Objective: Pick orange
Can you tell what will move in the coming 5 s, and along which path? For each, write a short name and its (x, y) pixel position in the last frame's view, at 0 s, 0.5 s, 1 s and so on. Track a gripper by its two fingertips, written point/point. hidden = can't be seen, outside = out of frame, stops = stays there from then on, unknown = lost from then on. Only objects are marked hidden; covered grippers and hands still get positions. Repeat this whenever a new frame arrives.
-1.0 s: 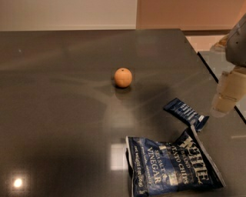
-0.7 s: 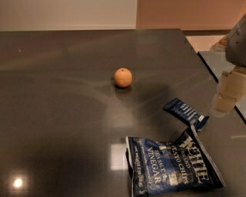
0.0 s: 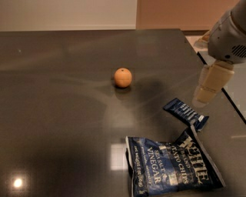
orange: (123, 78) (123, 78) (123, 78) (123, 78) (123, 78) (123, 78) (123, 78) (123, 78) (124, 78) (127, 75) (135, 72)
robot gripper: (198, 104)/(196, 45) (171, 99)/(173, 46) (154, 96)/(157, 50) (141, 94)/(145, 56) (128, 92)/(133, 62) (125, 92)/(129, 64) (121, 93)/(125, 65) (121, 90)/(124, 68) (121, 84)/(124, 71) (126, 81)/(127, 67) (134, 79)/(135, 64)

